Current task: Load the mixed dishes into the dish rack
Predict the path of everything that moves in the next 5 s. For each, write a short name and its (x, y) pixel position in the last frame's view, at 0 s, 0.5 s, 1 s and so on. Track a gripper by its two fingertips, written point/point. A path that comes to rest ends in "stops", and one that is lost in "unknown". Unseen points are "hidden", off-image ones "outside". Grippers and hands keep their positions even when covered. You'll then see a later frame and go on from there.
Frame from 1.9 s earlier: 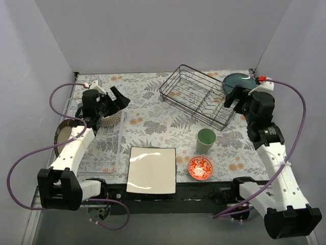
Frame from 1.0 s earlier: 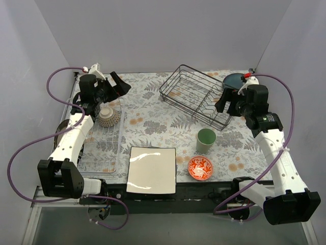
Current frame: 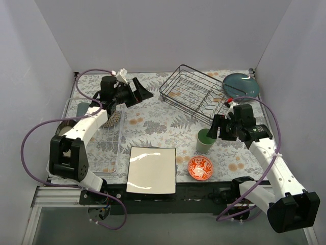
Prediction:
light green cup: (205, 140) (205, 139) (195, 107) (188, 97) (182, 89) (180, 85) (184, 79) (178, 68) (181, 75) (185, 86) (180, 89)
robot's left gripper: (141, 100)/(153, 95) (147, 98)/(158, 93) (148, 85)/(159, 80) (163, 86)/(168, 81) (168, 90)/(166, 89) (169, 90)/(168, 89) (169, 81)/(171, 80) (162, 67)/(170, 67) (166, 73)/(177, 75) (173, 81)/(183, 86) (170, 86)/(180, 92)
robot's right gripper: (207, 135)/(219, 136) (214, 138)/(214, 138) (206, 107)/(206, 107) (193, 86)/(193, 86) (190, 80)/(190, 80) (189, 80)/(189, 80) (188, 81)/(194, 77) (211, 79)/(226, 82) (219, 88)/(235, 92) (219, 97)/(234, 101) (218, 99)/(233, 104)

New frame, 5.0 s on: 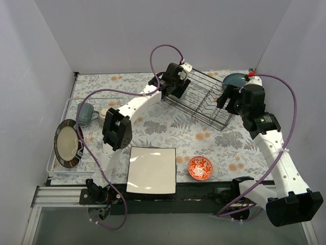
light green cup: (180, 89) (180, 89) (180, 89) (180, 89) (180, 91) (178, 93) (178, 93) (184, 89) (190, 87) stops
robot's left gripper: (170, 86)/(180, 92) (170, 85)/(180, 92) (169, 86)/(182, 94) (167, 87)/(182, 95) (167, 93)/(178, 98) (169, 87)/(179, 91) (172, 84)/(181, 88) (173, 93)/(177, 94) (170, 92)/(180, 96) (181, 84)/(196, 85) (187, 95)/(198, 91)
robot's right gripper: (218, 99)/(233, 104) (218, 100)/(232, 104) (217, 100)/(232, 104) (217, 101)/(232, 106) (217, 101)/(231, 106) (217, 101)/(231, 106) (217, 102)/(231, 107) (217, 103)/(231, 107) (217, 103)/(231, 108) (210, 99)/(224, 104) (213, 96)/(227, 101)

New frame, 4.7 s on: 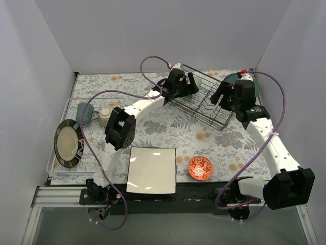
light green cup: (192, 87) (190, 87) (189, 87) (189, 76) (191, 61) (191, 63) (190, 67) (188, 70) (189, 67) (193, 65) (192, 75)
robot's left gripper: (184, 93)/(198, 89) (188, 97)/(196, 93) (192, 92)/(193, 92) (189, 87)/(190, 87) (189, 74)/(190, 74) (189, 76)/(189, 76) (188, 79)/(188, 79) (187, 81)/(187, 81) (174, 78)/(188, 77) (142, 84)/(162, 81) (138, 92)/(157, 90)
robot's right gripper: (212, 97)/(225, 102) (214, 96)/(227, 101) (212, 95)/(225, 100) (210, 78)/(223, 83) (203, 64)/(210, 68) (202, 60)/(206, 62) (198, 61)/(203, 64) (197, 60)/(199, 62) (195, 60)/(199, 62) (195, 55)/(206, 54) (191, 65)/(202, 63)

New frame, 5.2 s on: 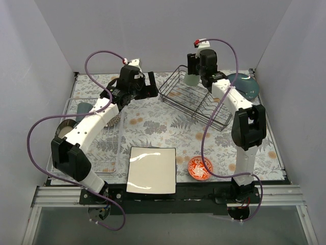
light green cup: (193, 76) (181, 79) (182, 79) (183, 80) stops
orange patterned bowl: (200, 168) (200, 168) (200, 168) (200, 168) (200, 168) (200, 168) (200, 168) (200, 168) (200, 164) (203, 136) (188, 104)
robot's left gripper: (139, 94)/(158, 91) (142, 95)/(160, 92) (144, 94)/(161, 92) (145, 95)/(162, 93) (145, 95)/(162, 93) (143, 95)/(160, 93) (174, 121)/(187, 126) (191, 152)/(200, 163) (192, 160)/(193, 161) (195, 127)/(197, 127) (180, 104)/(181, 104)
robot's right gripper: (189, 66)/(201, 64) (179, 70)/(190, 68) (181, 69)/(191, 67) (183, 73)/(194, 71) (181, 74)/(195, 72) (187, 71)/(203, 69) (205, 107)/(222, 109) (227, 100)/(244, 105) (229, 100)/(246, 106) (219, 98)/(234, 99) (195, 98)/(206, 94)

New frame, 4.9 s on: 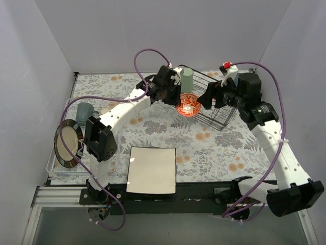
orange patterned bowl: (188, 105) (189, 101) (189, 97) (187, 87) (188, 84) (190, 91) (191, 95) stops
robot's left gripper: (180, 104)/(181, 104) (178, 97)/(179, 97) (178, 95)/(182, 95) (161, 86)/(179, 85) (143, 94)/(160, 90) (138, 92)/(155, 87) (138, 94)/(154, 89) (136, 96)/(152, 91) (136, 98)/(152, 92) (135, 99)/(151, 93) (133, 100)/(149, 95)
robot's right gripper: (197, 99)/(209, 94) (199, 93)/(206, 92) (197, 93)/(197, 93) (204, 76)/(204, 76) (196, 76)/(196, 76) (199, 84)/(199, 84) (197, 87)/(197, 87) (195, 86)/(195, 86) (198, 84)/(198, 84) (196, 86)/(196, 86) (194, 87)/(195, 86)

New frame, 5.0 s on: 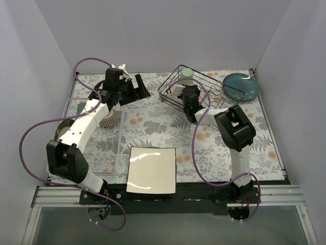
light green cup: (186, 81) (185, 81) (182, 84) (180, 87) (179, 88) (177, 89) stops
orange patterned bowl: (191, 95) (188, 97) (183, 99) (179, 101) (176, 104) (175, 107) (173, 111) (172, 113) (171, 113) (170, 112) (168, 109)
black wire dish rack: (200, 97) (199, 98) (195, 101) (192, 104) (192, 104) (191, 106) (189, 108) stops
robot's left gripper: (133, 100)/(149, 95) (132, 102)/(148, 96) (132, 101)/(148, 95) (132, 100)/(148, 95) (132, 101)/(148, 94) (132, 100)/(147, 94) (132, 100)/(148, 94) (133, 102)/(148, 96) (134, 103)/(149, 97) (133, 107)/(148, 100) (134, 108)/(148, 102)
robot's right gripper: (195, 87)/(195, 86) (187, 93)/(190, 89) (185, 96)/(188, 92) (178, 101)/(184, 96) (176, 105)/(185, 96) (175, 106)/(186, 97) (172, 110)/(182, 100) (169, 113)/(178, 101) (175, 105)/(180, 101) (175, 117)/(176, 116) (173, 113)/(174, 112)

